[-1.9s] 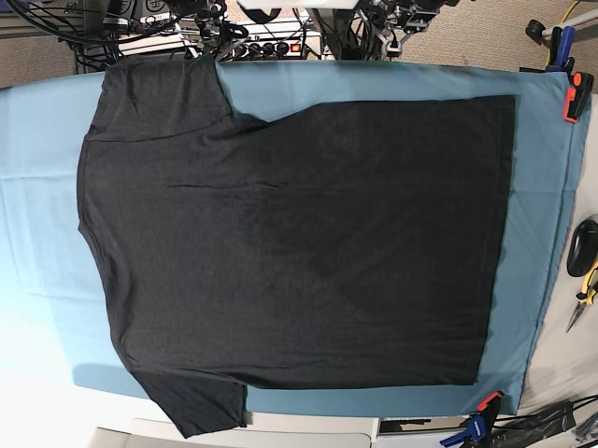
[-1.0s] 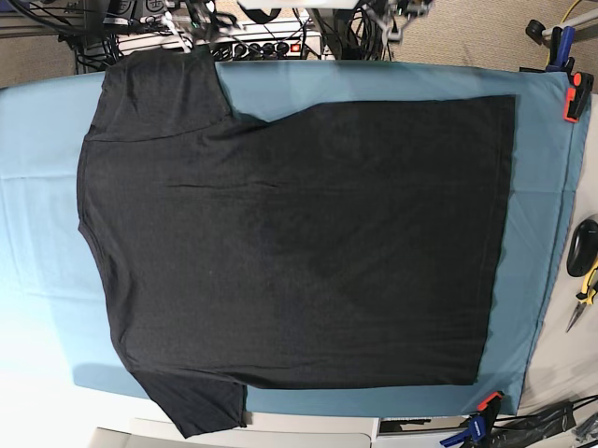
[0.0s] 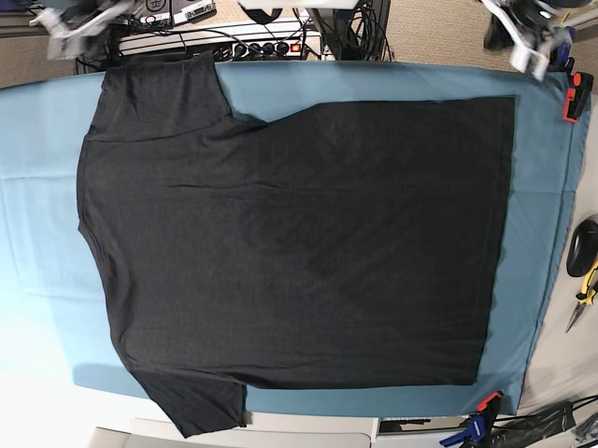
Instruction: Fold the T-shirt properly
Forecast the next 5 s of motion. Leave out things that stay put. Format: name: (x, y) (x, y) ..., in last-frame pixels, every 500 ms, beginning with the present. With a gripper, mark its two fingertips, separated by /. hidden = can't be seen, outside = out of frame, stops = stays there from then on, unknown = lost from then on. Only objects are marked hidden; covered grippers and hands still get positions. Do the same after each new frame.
robot's left gripper: (491, 49)/(490, 48) (524, 117)/(523, 117) (492, 113)/(491, 112) (488, 108)/(487, 108) (465, 100)/(464, 99) (447, 94)/(446, 94) (447, 98)/(446, 97) (454, 102)/(447, 97) (515, 131)/(496, 126) (543, 131)/(525, 128) (532, 122)/(514, 120)
robot's right gripper: (108, 39)/(108, 39) outside (38, 120)/(38, 120) (93, 104)/(93, 104) (124, 99)/(104, 99) (101, 105)/(83, 100) (124, 108)/(113, 101) (122, 84)/(114, 80) (117, 79)/(116, 78) (116, 79)/(116, 79) (117, 84)/(116, 84)

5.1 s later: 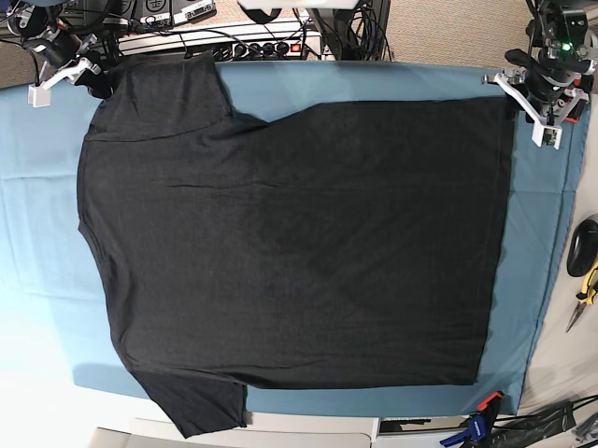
black T-shirt: (287, 237) (287, 237) (288, 236) (292, 229) (294, 217) (293, 205) (292, 196) (290, 186) (288, 189) (288, 198) (290, 213)
robot's left gripper: (531, 122)/(513, 120) (517, 119)/(502, 119) (500, 118)/(499, 118) (520, 104)/(519, 104) (537, 85)/(536, 85) (531, 60)/(530, 60) (529, 47)/(528, 47) (527, 38)/(526, 38) (530, 43)/(529, 43) (539, 79)/(538, 79) (540, 129)/(538, 129)
robot's right gripper: (117, 84)/(116, 84) (117, 84)/(116, 84) (118, 87)/(117, 86) (115, 73)/(115, 73) (75, 53)/(74, 53) (78, 31)/(77, 31) (85, 13)/(84, 13) (85, 7)/(85, 7) (67, 12)/(67, 12) (66, 57)/(66, 57) (98, 115)/(97, 114)

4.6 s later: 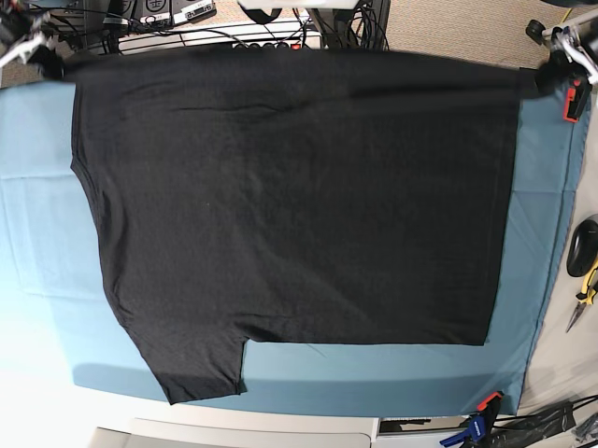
black T-shirt: (288, 200) (291, 216) (294, 232) (295, 239) (295, 245) stops
robot's left gripper: (545, 87)/(544, 87) (524, 127)/(523, 127) (519, 149)/(517, 149) (539, 169)/(538, 169) (543, 173)/(542, 173) (531, 170)/(530, 170) (525, 201)/(524, 201) (536, 208)/(534, 208) (539, 210)/(515, 205) (562, 203)/(534, 199) (558, 204)/(530, 199)
robot's right gripper: (65, 68)/(65, 68) (106, 131)/(105, 131) (111, 204)/(110, 204) (141, 228)/(140, 228) (138, 241)/(137, 241) (119, 254)/(118, 254) (119, 254)/(118, 254) (102, 248)/(101, 248) (114, 244)/(100, 241) (69, 202)/(57, 192) (100, 171)/(91, 161)

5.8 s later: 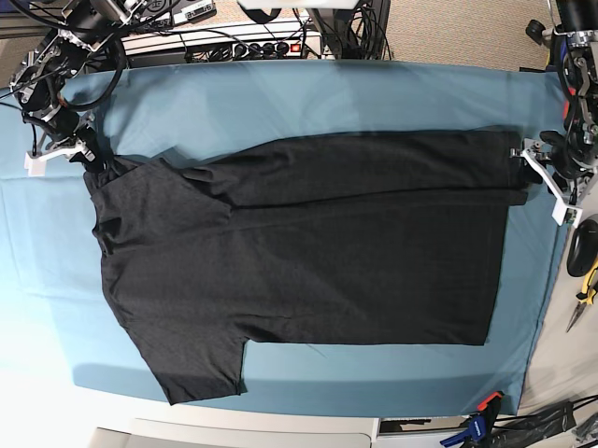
black T-shirt: (295, 246) (295, 246) (295, 246) (295, 245) (296, 228) (297, 210) (298, 196) stops
robot's left gripper: (552, 193)/(525, 188) (529, 171)/(507, 170) (515, 154)/(498, 153) (506, 148)/(504, 148) (518, 138)/(517, 138) (537, 118)/(535, 118) (536, 105)/(534, 105) (534, 105)/(532, 105) (539, 109)/(522, 108) (583, 135)/(564, 133) (593, 167)/(570, 162)
robot's right gripper: (109, 164)/(108, 163) (110, 164)/(109, 163) (110, 164)/(109, 163) (91, 165)/(90, 164) (87, 133)/(86, 133) (80, 104)/(79, 103) (81, 88)/(80, 88) (81, 82)/(80, 82) (81, 86)/(72, 82) (27, 110)/(17, 104) (27, 291)/(14, 282)

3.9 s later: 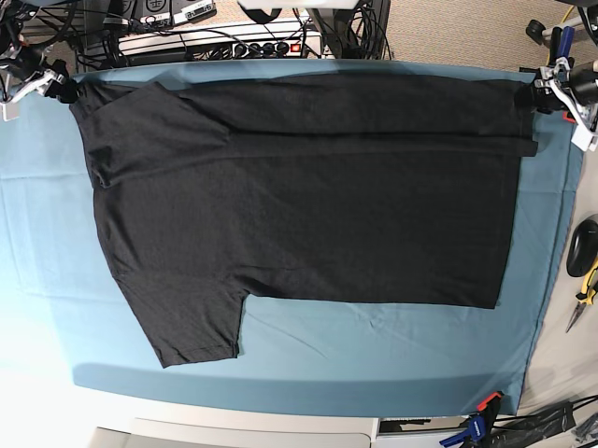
robot's left gripper: (539, 108)/(522, 107) (568, 118)/(550, 117) (592, 169)/(569, 163) (594, 166)/(571, 160) (595, 165)/(572, 159) (595, 165)/(572, 159) (574, 205)/(550, 201) (542, 289)/(524, 295) (496, 279)/(477, 285) (488, 286)/(476, 290) (488, 301)/(488, 301)
robot's right gripper: (82, 85)/(74, 81) (48, 87)/(37, 82) (10, 257)/outside (105, 298)/(87, 290) (137, 290)/(120, 282) (153, 294)/(137, 286) (144, 288)/(143, 287) (144, 286)/(143, 286) (144, 284)/(143, 284) (144, 284)/(143, 284) (140, 295)/(139, 295)

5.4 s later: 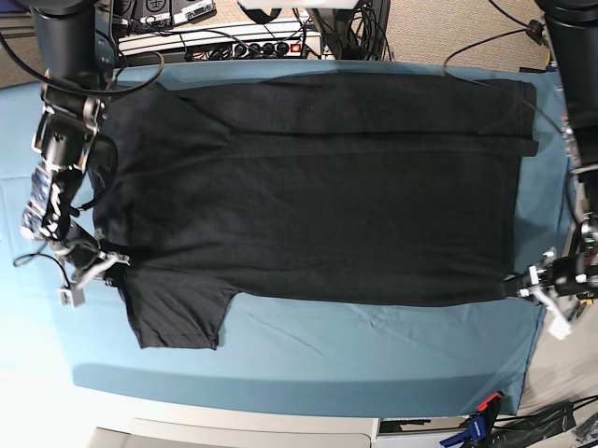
black T-shirt: (299, 190) (297, 176) (296, 162) (297, 154) (297, 145) (296, 143) stops
robot's left gripper: (504, 296)/(504, 296) (520, 278)/(520, 278) (537, 246)/(537, 246) (546, 236)/(546, 236) (546, 215)/(546, 215) (550, 169)/(550, 169) (553, 168)/(545, 170) (551, 187)/(542, 185) stops
robot's right gripper: (128, 277)/(127, 277) (125, 251)/(124, 251) (106, 229)/(106, 229) (103, 222)/(102, 222) (87, 192)/(87, 193) (91, 162)/(90, 163) (125, 143)/(108, 148) (111, 225)/(94, 222) (132, 235)/(130, 234) (145, 249)/(145, 249) (244, 135)/(244, 135)

